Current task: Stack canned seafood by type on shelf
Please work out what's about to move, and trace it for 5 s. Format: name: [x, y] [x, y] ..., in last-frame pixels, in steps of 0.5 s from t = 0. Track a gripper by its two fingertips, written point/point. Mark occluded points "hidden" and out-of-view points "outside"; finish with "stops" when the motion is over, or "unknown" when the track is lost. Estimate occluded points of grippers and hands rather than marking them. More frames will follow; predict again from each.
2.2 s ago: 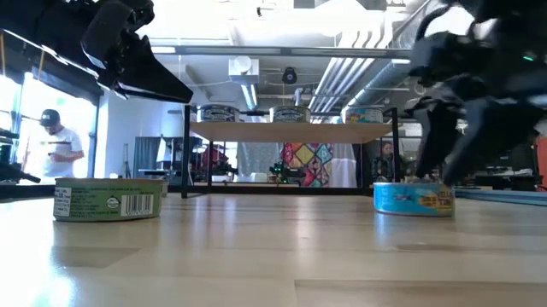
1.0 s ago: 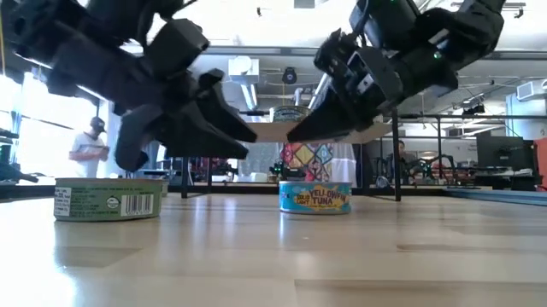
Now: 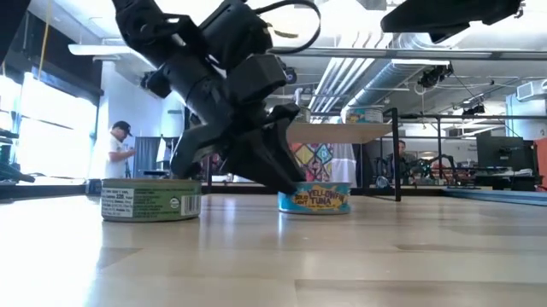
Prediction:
light blue yellowfin tuna can: [314, 198] [293, 188] [297, 175] [318, 138] [339, 102] [347, 96] [351, 98] [348, 106] [347, 112] stops
robot's left gripper: [290, 200]/[282, 206] [282, 174]/[282, 174] [291, 146]/[291, 146] [296, 141]/[296, 141] [251, 142]/[250, 142] [235, 107]/[235, 108] [227, 87]/[227, 87] [225, 86]/[225, 87] [226, 86]/[225, 87] [221, 94]/[221, 94] [208, 120]/[208, 121]
robot's right gripper: [382, 25]/[382, 25] [377, 32]/[377, 32] [338, 135]/[330, 120] [315, 186]/[308, 162] [340, 134]/[336, 126] [356, 38]/[358, 32] [354, 104]/[354, 99] [352, 110]/[351, 102] [365, 105]/[363, 95] [354, 71]/[355, 70] [339, 81]/[331, 89]

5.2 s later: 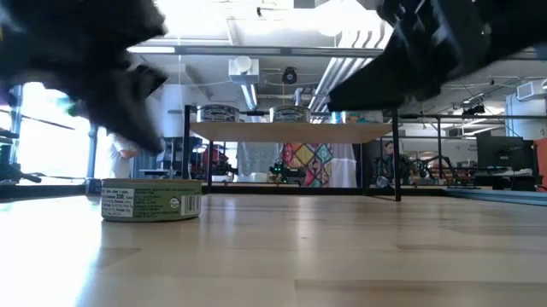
green can with barcode: [151, 200] [178, 198] [194, 196] [204, 196] [209, 196] [213, 197] [219, 198] stops
robot's left gripper: [168, 148]/[166, 149] [147, 177]/[146, 178] [118, 193]/[117, 194] [164, 204]/[164, 204] [172, 192]/[172, 192] [173, 206]/[173, 206] [208, 187]/[208, 187] [150, 168]/[150, 168] outside outside [160, 141]/[160, 141]
robot's right gripper: [329, 98]/[328, 107] [302, 148]/[308, 147] [288, 159]/[293, 161] [235, 198]/[240, 198] [294, 164]/[294, 164] [280, 186]/[281, 186] [276, 183]/[276, 183] [305, 182]/[305, 182] [279, 176]/[280, 176] [279, 184]/[280, 184] [279, 183]/[279, 183]

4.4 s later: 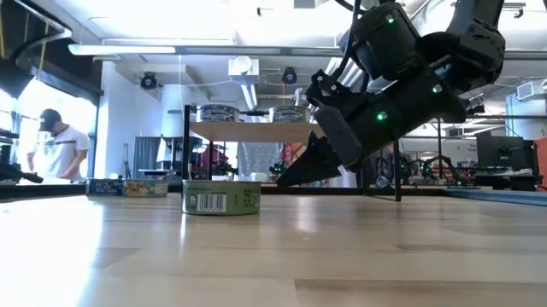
green can with barcode: [221, 198] [221, 198] [221, 198] [221, 198] [221, 198] [211, 199] [171, 205] stops
green can with oval logo: hidden [107, 192] [166, 191] [206, 193] hidden [207, 194] [211, 195] [243, 196] [274, 196] [274, 196] [294, 196]
robot's left gripper: outside [149, 140]/[149, 140] [151, 172]/[151, 172] [237, 136]/[237, 136] [193, 178]/[193, 178] [195, 186]/[195, 186] [220, 152]/[220, 152] [228, 187]/[228, 187] [285, 144]/[285, 144] [286, 186]/[275, 199] [276, 200]/[275, 201]
robot's right gripper: [279, 184]/[280, 184] [278, 183]/[279, 183] [280, 185]/[281, 185] [259, 144]/[259, 144] [253, 186]/[254, 187] [237, 193]/[238, 193] [260, 171]/[260, 171] [264, 159]/[265, 159] [320, 155]/[320, 154] [342, 160]/[342, 160] [329, 149]/[328, 148]

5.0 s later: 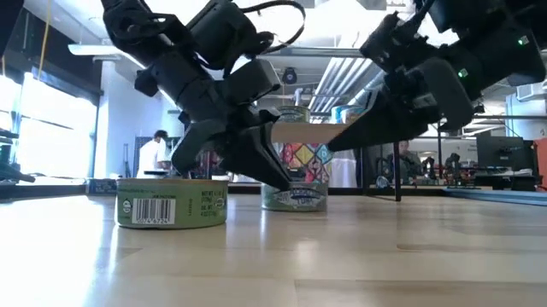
green can with oval logo: [294, 196] [286, 187] [289, 182] [292, 177] [291, 156] [286, 111] [281, 66] [284, 71] [288, 102] [290, 108] [291, 107]
robot's left gripper: [276, 200]/[275, 201] [278, 168]/[278, 168] [289, 135]/[289, 135] [292, 119]/[287, 118] [302, 129]/[297, 142] [291, 152]/[287, 158] [273, 79]/[273, 84] [287, 59]/[289, 66] [294, 95]/[294, 102] [294, 94]/[294, 105] [292, 96]/[291, 107]
robot's right gripper: [329, 149]/[328, 148] [331, 159]/[316, 139] [318, 179]/[308, 151] [315, 173]/[314, 166] [302, 171]/[303, 168] [297, 169]/[297, 167] [339, 150]/[334, 155] [330, 148]/[330, 149] stops

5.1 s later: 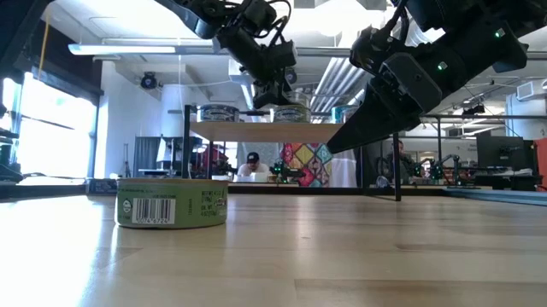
dark blue can: hidden hidden hidden hidden hidden hidden hidden [346, 196] [307, 194] [296, 194] [283, 186]
robot's left gripper: [291, 97]/[289, 108] [284, 97]/[283, 107] [280, 94]/[279, 104] [247, 55]/[245, 60] [155, 100]/[155, 102] [143, 132]/[146, 134] [178, 107]/[180, 109] [220, 115]/[221, 114] [222, 152]/[222, 152] [289, 149]/[288, 153] [297, 194]/[297, 195]
robot's right gripper: [329, 148]/[331, 150] [329, 148]/[331, 150] [329, 148]/[331, 150] [326, 145]/[330, 148] [323, 140]/[326, 143] outside/[545, 162] [505, 181]/[497, 188] [412, 172]/[416, 170] [350, 165]/[349, 166] [350, 186]/[350, 186] [327, 154]/[327, 154]

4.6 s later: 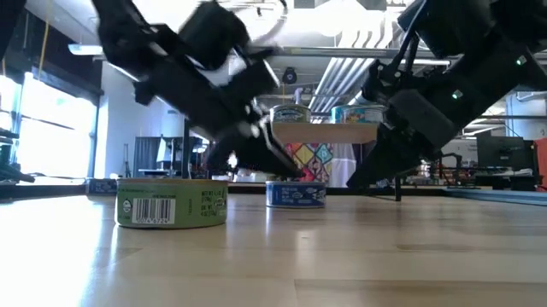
dark blue can: [296, 194] [280, 184] [263, 173] [249, 165] [242, 168] [236, 153] [234, 119] [231, 73] [228, 77] [224, 106] [224, 108]
robot's left gripper: [294, 167]/[293, 174] [294, 191]/[293, 192] [251, 167]/[251, 167] [238, 134]/[238, 134] [236, 122]/[236, 123] [246, 136]/[236, 150] [244, 152]/[238, 159] [239, 44]/[239, 52] [229, 80]/[228, 86] [233, 101]/[230, 111] [229, 92]/[226, 104]
robot's right gripper: [348, 186]/[349, 186] [321, 133]/[321, 133] [326, 154]/[316, 138] [271, 170]/[262, 137] [268, 177]/[264, 166] [249, 163]/[250, 160] [271, 158]/[269, 156] [361, 144]/[359, 132] [354, 149]/[357, 137] [346, 146]/[351, 136] [345, 146]/[350, 135]

